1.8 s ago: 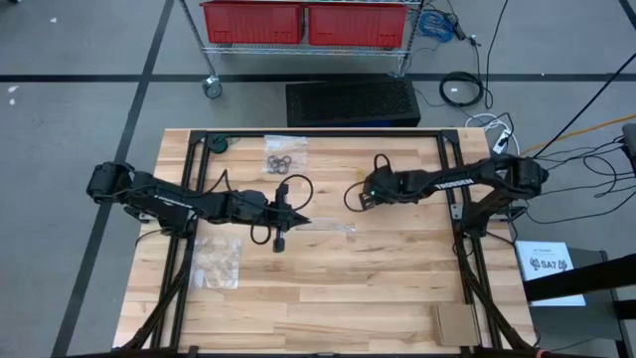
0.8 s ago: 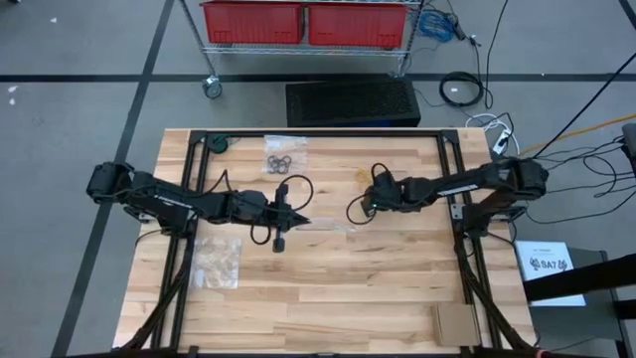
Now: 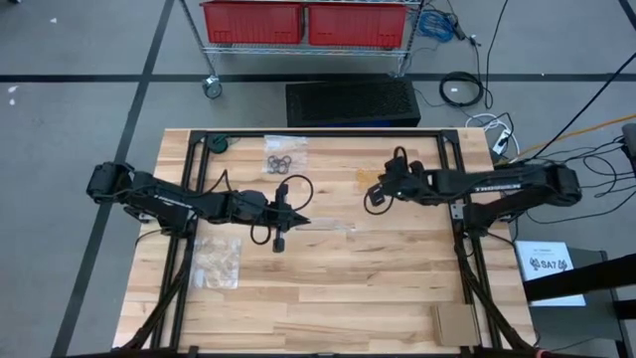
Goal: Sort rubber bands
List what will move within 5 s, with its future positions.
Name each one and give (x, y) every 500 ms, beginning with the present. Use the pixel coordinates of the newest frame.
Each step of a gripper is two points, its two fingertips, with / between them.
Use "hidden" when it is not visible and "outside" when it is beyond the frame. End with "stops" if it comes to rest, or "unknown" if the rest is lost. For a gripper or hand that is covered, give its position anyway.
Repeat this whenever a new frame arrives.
robot's right gripper: (379, 177)/(379, 177) (364, 164)/(364, 164) (341, 187)/(341, 187) (334, 208)/(334, 208) (371, 219)/(371, 219) (392, 222)/(392, 222) (394, 221)/(394, 221) (378, 221)/(378, 221) (368, 226)/(370, 223) (374, 232)/(382, 222) (367, 226)/(379, 221)

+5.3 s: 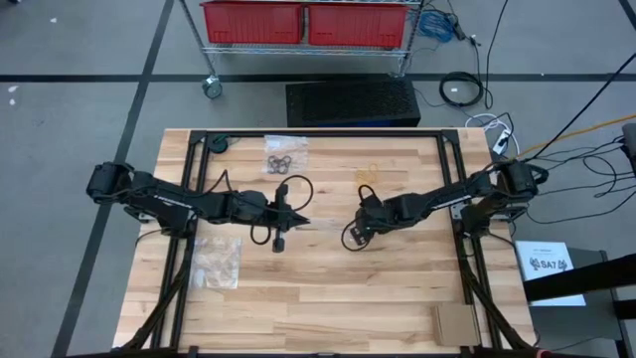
robot's right gripper: (361, 229)/(372, 222) (354, 229)/(360, 223) (365, 237)/(365, 236) (371, 241)/(375, 237) (367, 242)/(381, 229) (370, 241)/(376, 235) (380, 241)/(380, 241) (347, 228)/(347, 228) (327, 224)/(327, 224) (320, 217)/(320, 217) (317, 225)/(321, 215)

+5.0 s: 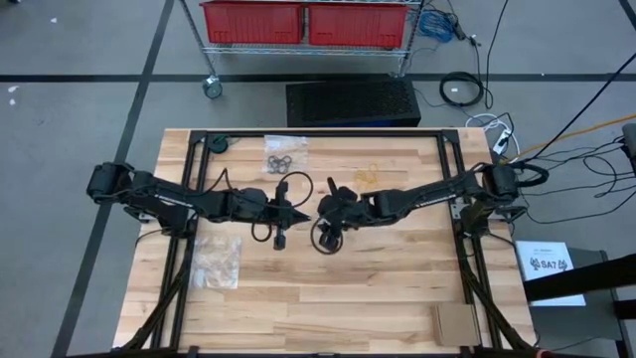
bunch of yellow rubber bands: (367, 179) (367, 179) (367, 179) (367, 179) (367, 179) (367, 179) (367, 179) (367, 179) (369, 178) hidden (377, 207)
robot's left gripper: (311, 219)/(311, 219) (312, 220)/(312, 220) (312, 217)/(312, 217) (310, 211)/(310, 211) stops
robot's right gripper: (316, 225)/(320, 216) (327, 219)/(331, 208) (358, 206)/(362, 195) (375, 190)/(380, 184) (365, 180)/(373, 173) (368, 180)/(373, 176) (371, 174)/(372, 174) (366, 181)/(376, 172) (372, 177)/(376, 174) (371, 166)/(371, 166) (377, 186)/(377, 186)

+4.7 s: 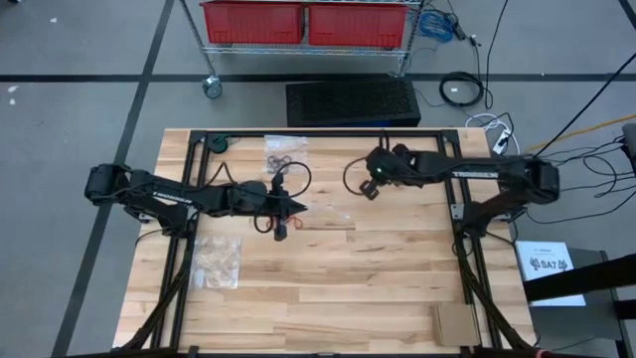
bunch of yellow rubber bands: hidden (377, 207) (378, 228) (389, 244) (397, 247) (397, 247) hidden hidden (397, 247) stops
robot's right gripper: (372, 171)/(372, 171) (377, 202)/(377, 202) (379, 226)/(379, 226) (398, 219)/(398, 219) (402, 210)/(402, 210) (396, 206)/(396, 206) (402, 218)/(402, 218) (418, 248)/(418, 248) (437, 251)/(437, 251) (408, 258)/(413, 251) (393, 243)/(398, 234)

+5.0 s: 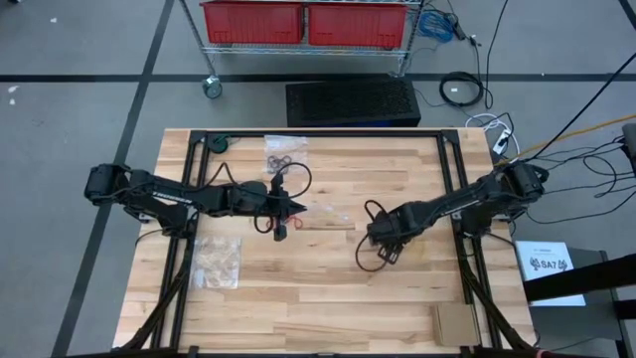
robot's right gripper: (393, 243)/(398, 234) (389, 241)/(390, 239) (373, 238)/(373, 238) (379, 210)/(379, 210) (376, 214)/(376, 214) (375, 202)/(375, 202) (374, 221)/(374, 221) (373, 231)/(379, 225) (373, 216)/(389, 211) (371, 217)/(384, 213) (378, 217)/(378, 216)

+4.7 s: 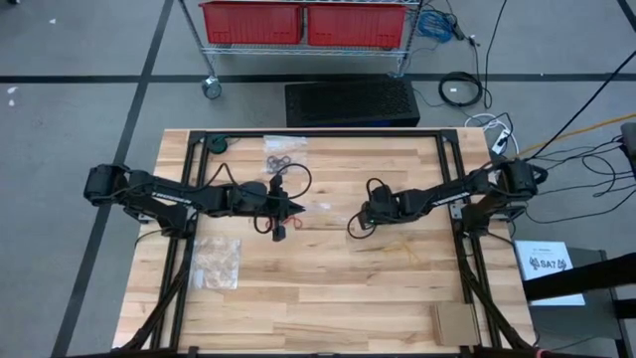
robot's right gripper: (375, 217)/(382, 215) (370, 218)/(370, 218) (336, 203)/(336, 203) (361, 203)/(361, 203) (384, 215)/(384, 215) (377, 213)/(379, 211) (374, 220)/(382, 211) (377, 220)/(384, 211) (379, 218)/(379, 217) (378, 220)/(378, 220) (391, 223)/(391, 223)

